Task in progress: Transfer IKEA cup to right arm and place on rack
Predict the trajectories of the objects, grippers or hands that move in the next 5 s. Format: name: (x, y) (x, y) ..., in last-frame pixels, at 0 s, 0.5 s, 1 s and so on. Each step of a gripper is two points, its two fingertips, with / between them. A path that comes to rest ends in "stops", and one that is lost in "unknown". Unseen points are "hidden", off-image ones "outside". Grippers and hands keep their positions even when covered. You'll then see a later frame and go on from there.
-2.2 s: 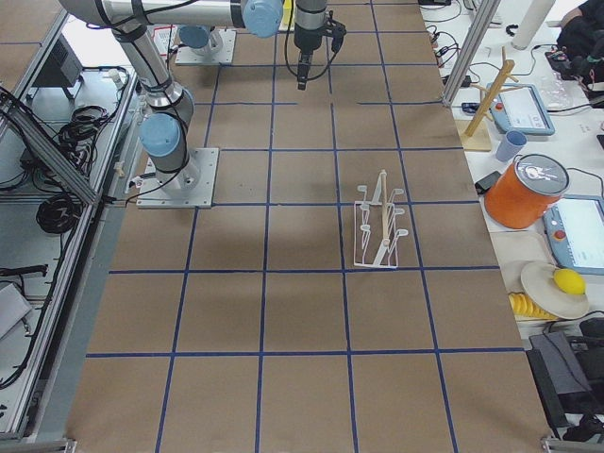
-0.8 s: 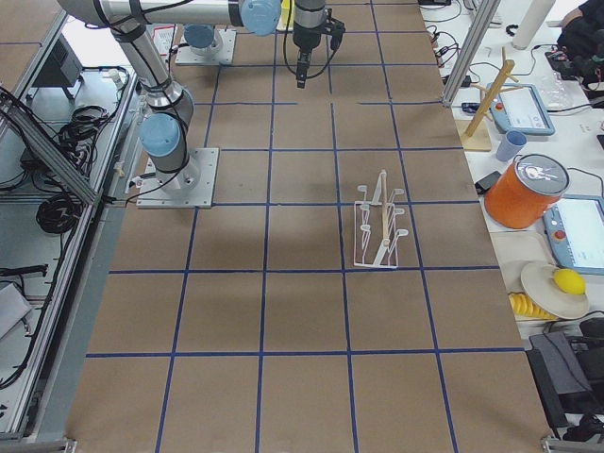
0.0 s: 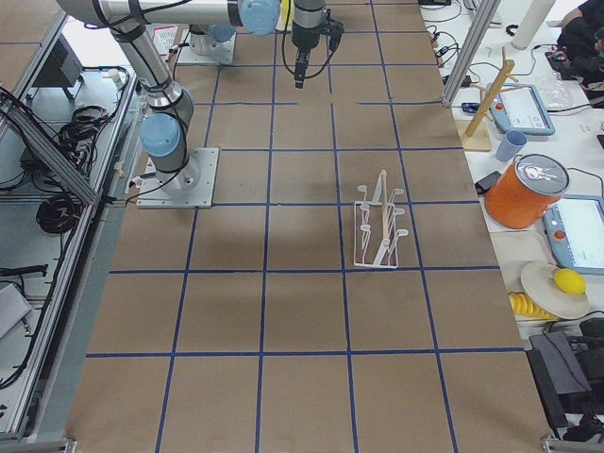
robot's right gripper: (304, 68)/(299, 87) (304, 68)/(299, 87) (303, 68)/(299, 87) (304, 67)/(299, 87) (304, 67)/(299, 87) (304, 68)/(300, 88) (317, 49)/(303, 70) (339, 8)/(315, 26) outside outside outside

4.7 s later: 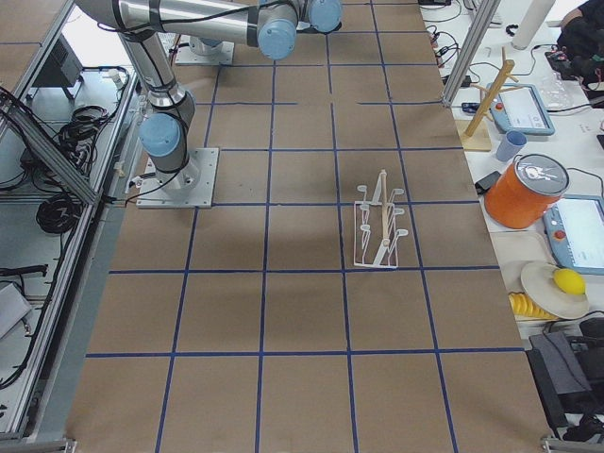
robot's right gripper: outside outside outside outside outside outside outside outside outside outside outside/(343, 3)

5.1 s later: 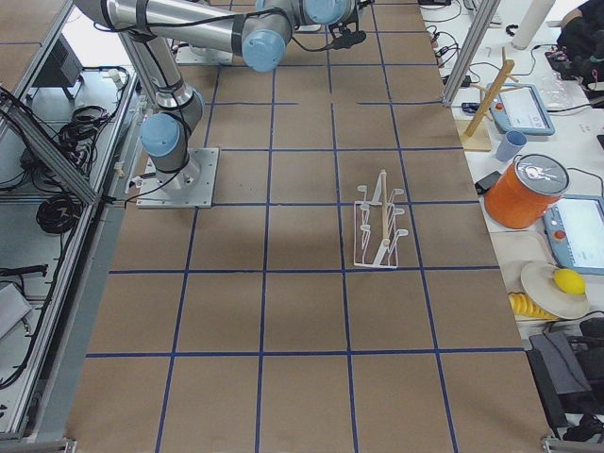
pale grey cup: hidden (348, 80) (362, 99) (386, 123) (405, 140) (413, 154) (422, 168) (426, 178) (421, 180) (418, 182) (417, 183)
robot's right gripper: (365, 6)/(344, 13) (358, 46)/(342, 62) (369, 84)/(361, 100) (390, 102)/(387, 118) (411, 127)/(407, 144) (423, 147)/(418, 165) (430, 159)/(424, 177) (428, 164)/(423, 182) (424, 168)/(418, 186) (421, 171)/(415, 188) (421, 172)/(415, 190)

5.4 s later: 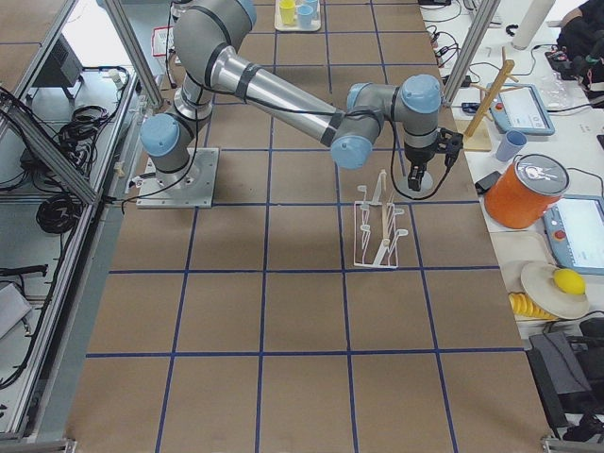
pale grey cup: (416, 184) (414, 185) (413, 186) (412, 188) (408, 192) (405, 195) stops
robot's right gripper: (423, 172)/(417, 190) (420, 173)/(415, 190) (420, 173)/(414, 190) (420, 174)/(414, 191) (419, 175)/(413, 192) (416, 176)/(410, 193) (414, 168)/(405, 192) (406, 151)/(398, 175) (383, 104)/(376, 127) (355, 60)/(351, 80) (328, 61)/(323, 79)

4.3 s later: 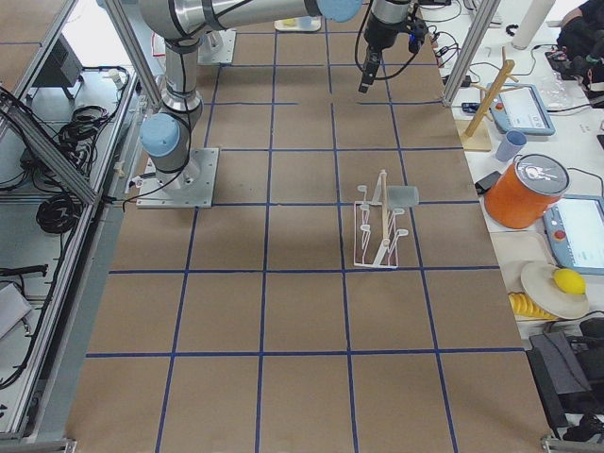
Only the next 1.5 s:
robot's right gripper: (367, 72)/(363, 93) (339, 57)/(334, 77) (319, 60)/(313, 78) (312, 56)/(309, 75)

